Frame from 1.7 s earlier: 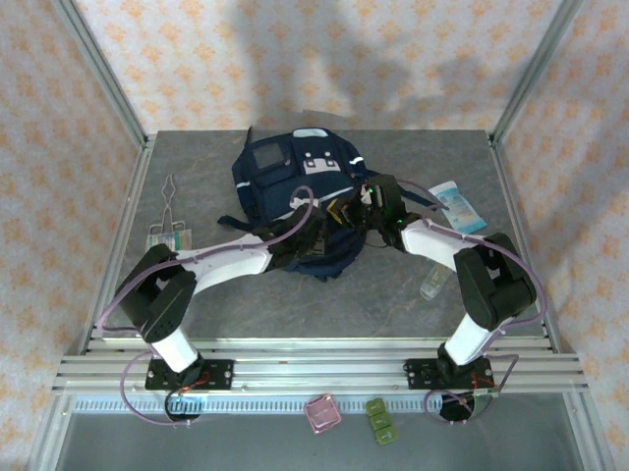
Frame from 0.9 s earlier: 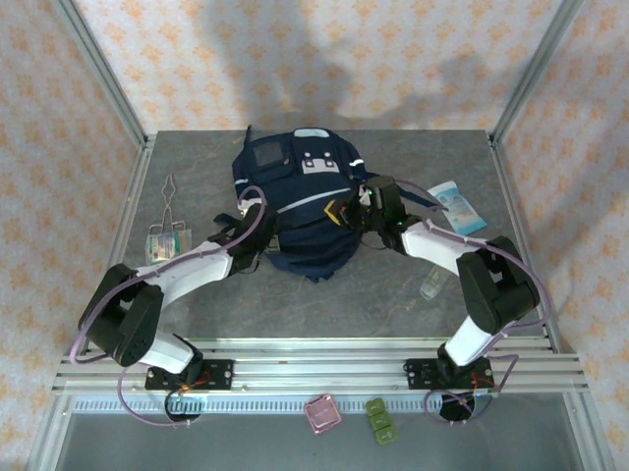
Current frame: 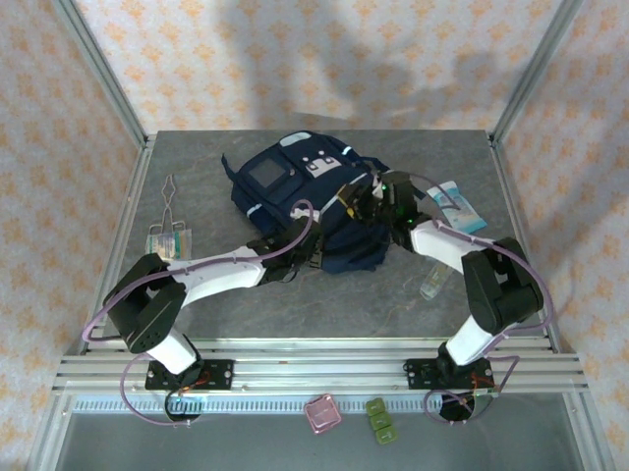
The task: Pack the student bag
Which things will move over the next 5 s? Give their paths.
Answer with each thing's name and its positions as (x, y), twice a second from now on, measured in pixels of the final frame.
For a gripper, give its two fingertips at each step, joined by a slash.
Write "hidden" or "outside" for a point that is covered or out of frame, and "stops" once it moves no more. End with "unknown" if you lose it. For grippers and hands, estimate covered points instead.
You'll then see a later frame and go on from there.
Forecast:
long clear case with yellowish contents: (439, 275) (439, 275) (439, 275) (439, 275) (439, 275) (439, 275) (439, 275) (439, 274) (448, 260) (439, 240) (426, 229)
left gripper: (319, 258)/(316, 262) (307, 251)/(304, 255) (293, 245)/(290, 249) (295, 248)/(291, 254) (312, 242)/(310, 251) (330, 231)/(331, 242) (340, 236)/(341, 247) (341, 236)/(342, 247) (342, 219)/(343, 231) (349, 220)/(345, 232) (347, 235)/(339, 245)
right gripper: (339, 192)/(342, 197) (329, 208)/(332, 213) (325, 213)/(328, 217) (329, 205)/(329, 212) (361, 206)/(358, 216) (401, 225)/(401, 237) (410, 272)/(429, 287) (411, 278)/(425, 289) (414, 267)/(423, 277) (412, 250)/(420, 259) (409, 241)/(416, 249)

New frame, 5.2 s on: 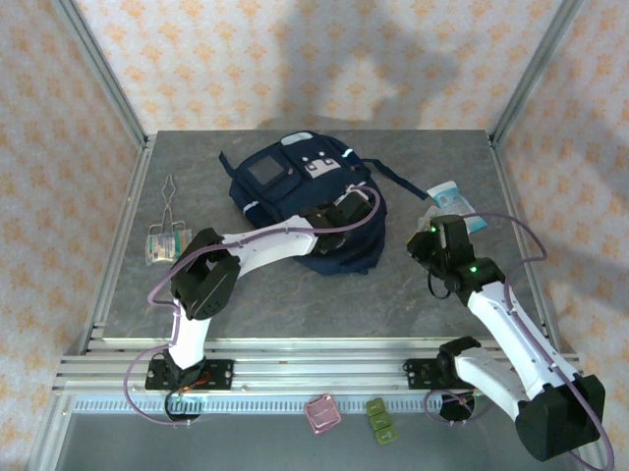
long clear case with yellowish contents: (426, 229) (417, 225) (356, 224) hidden hidden hidden hidden hidden hidden hidden hidden
left gripper: (339, 239)/(330, 246) (332, 228)/(327, 232) (332, 208)/(327, 211) stops
right gripper: (409, 241)/(416, 249) (402, 237)/(410, 244) (350, 236)/(356, 242) (342, 229)/(347, 235) (334, 221)/(339, 227) (325, 214)/(330, 220) (337, 214)/(340, 224) (382, 212)/(378, 223) (397, 218)/(399, 229) (404, 227)/(414, 238) (410, 236)/(429, 246)

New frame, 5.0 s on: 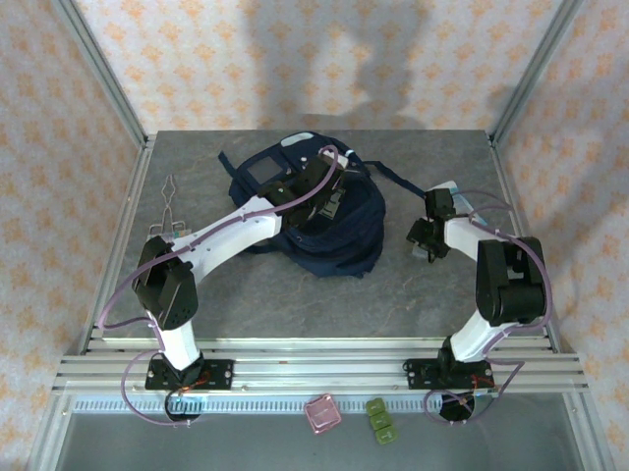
small clear case with red label: (424, 238) (418, 235) (385, 220) (345, 220) (334, 208) (323, 208) hidden hidden hidden hidden hidden
left gripper: (332, 212)/(327, 215) (332, 212)/(327, 214) (331, 210)/(326, 213) (330, 209)/(325, 212) (330, 207)/(325, 210) (330, 207)/(325, 210) (338, 210)/(333, 217) (349, 215)/(344, 226) (351, 216)/(347, 231) (320, 208)/(320, 221) (295, 203)/(298, 213)
right gripper: (410, 236)/(429, 246) (407, 236)/(417, 243) (377, 220)/(380, 228) (341, 220)/(345, 226) (337, 208)/(341, 214) (324, 211)/(328, 217) (333, 218)/(335, 225) (348, 225)/(347, 233) (358, 230)/(355, 240) (349, 229)/(346, 238) (342, 226)/(340, 233)

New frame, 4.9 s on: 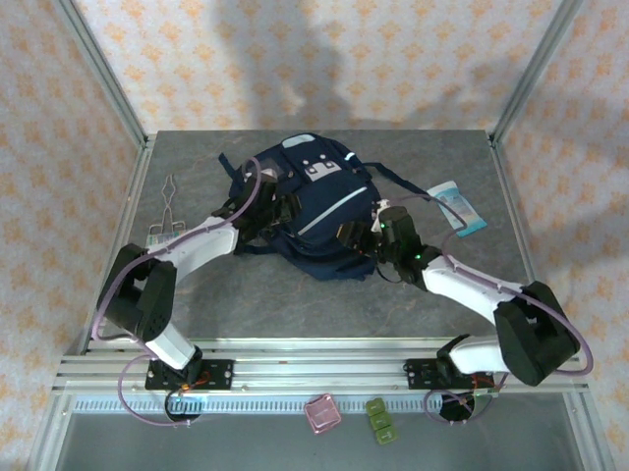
left gripper: (296, 201)/(299, 212) (290, 209)/(293, 217) (289, 214)/(290, 219) (292, 212)/(293, 218) (294, 211)/(295, 217) (296, 210)/(297, 216) (298, 210)/(299, 215) (300, 210)/(301, 215) (301, 210)/(302, 215) (304, 212)/(305, 217) (307, 214)/(307, 219)
right gripper: (341, 229)/(339, 236) (344, 215)/(342, 221) (347, 197)/(346, 203) (342, 192)/(341, 198) (325, 212)/(324, 219) (309, 233)/(308, 240) (312, 235)/(312, 242) (315, 237)/(316, 244) (319, 239)/(320, 246) (336, 246)/(337, 252) (349, 250)/(350, 255)

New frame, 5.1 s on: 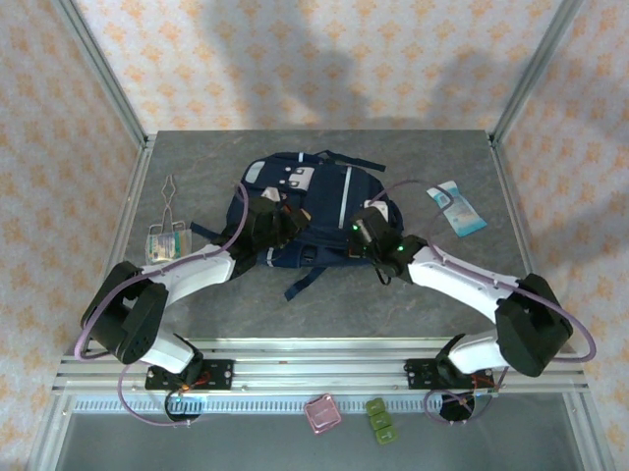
left gripper: (308, 215)/(308, 220) (311, 206)/(313, 214) (289, 181)/(290, 194) (303, 214)/(303, 223) (309, 228)/(308, 234) (307, 224)/(306, 230) (279, 204)/(281, 213) (276, 218)/(278, 228) (282, 231)/(283, 239) (276, 225)/(277, 231) (266, 205)/(269, 214)
right gripper: (350, 249)/(351, 255) (352, 248)/(353, 254) (311, 249)/(313, 257) (310, 249)/(312, 257) (320, 250)/(322, 257) (335, 248)/(336, 255) (312, 246)/(314, 253) (294, 248)/(296, 254) (293, 249)/(295, 256) (307, 251)/(309, 258) (315, 251)/(317, 258)

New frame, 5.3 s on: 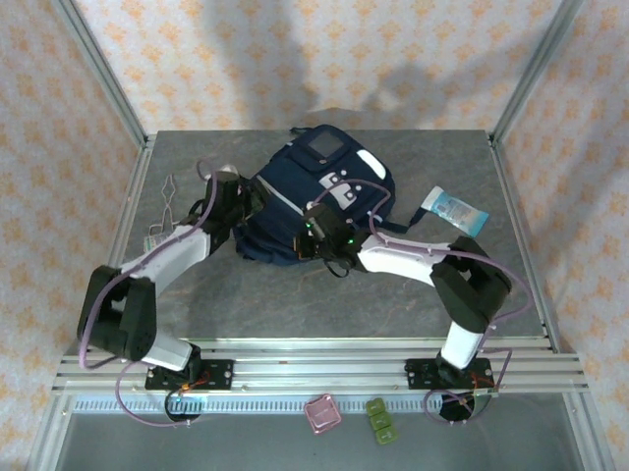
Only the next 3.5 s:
left gripper: (261, 185)/(266, 197) (277, 206)/(280, 214) (293, 226)/(293, 232) (293, 224)/(293, 230) (282, 186)/(286, 199) (190, 201)/(236, 192) (163, 231)/(212, 215) (163, 231)/(211, 217)
right gripper: (297, 247)/(299, 254) (299, 248)/(301, 255) (301, 248)/(303, 255) (322, 235)/(324, 242) (328, 203)/(328, 216) (395, 182)/(437, 201) (439, 211)/(484, 236) (434, 217)/(480, 236)

